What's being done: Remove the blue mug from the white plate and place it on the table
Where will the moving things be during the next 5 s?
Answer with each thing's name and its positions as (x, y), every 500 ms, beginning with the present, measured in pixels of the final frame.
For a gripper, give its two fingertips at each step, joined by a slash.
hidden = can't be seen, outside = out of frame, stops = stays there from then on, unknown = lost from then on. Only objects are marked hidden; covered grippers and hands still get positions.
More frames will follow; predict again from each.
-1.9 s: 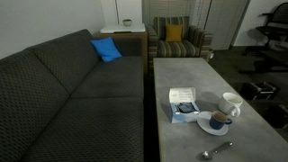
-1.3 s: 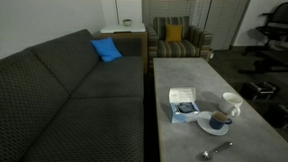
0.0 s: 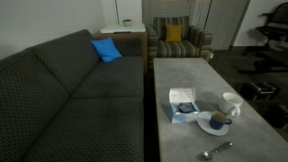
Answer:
gripper: outside outside outside (252, 26)/(259, 40) (233, 55)/(243, 67) (230, 68)/(240, 79) (227, 68)/(238, 79) (223, 78)/(237, 90) (220, 92)/(234, 103) (222, 101)/(235, 112) (220, 102)/(234, 113)

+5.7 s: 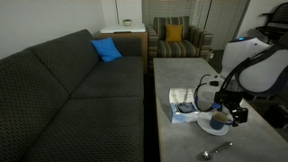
blue mug: (219, 121) (219, 121) (219, 121) (219, 121) (217, 120) (215, 119) (213, 119) (212, 118) (211, 117) stops
gripper: (219, 112)/(234, 125) (224, 113)/(235, 128) (227, 120)/(233, 135) (225, 117)/(230, 131) (223, 113)/(227, 126) (221, 112)/(224, 124) (217, 113)/(222, 124) (215, 114)/(220, 123) (215, 115)/(219, 122) (216, 117)/(218, 120) (217, 117)/(218, 119)

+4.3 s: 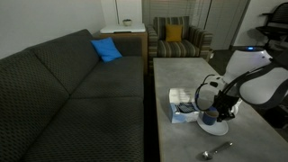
blue mug: (210, 117) (209, 117) (208, 116) (205, 116) (203, 123) (201, 125) (198, 125) (195, 125) stops
gripper: (216, 116)/(219, 121) (217, 117)/(218, 119) (214, 117)/(215, 119) (211, 115)/(213, 117) (208, 123)/(210, 125) (206, 124)/(208, 127) (200, 128)/(202, 130) (198, 125)/(200, 128) (198, 123)/(200, 125) (199, 125)/(201, 127) (200, 126)/(202, 128)

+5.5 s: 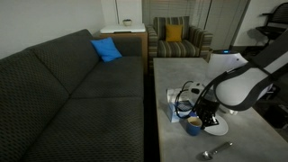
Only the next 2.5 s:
gripper: (200, 125)/(201, 127) (200, 125)/(201, 127) (200, 125)/(203, 129) (198, 121)/(207, 133) (199, 118)/(209, 133) (200, 115)/(210, 129)

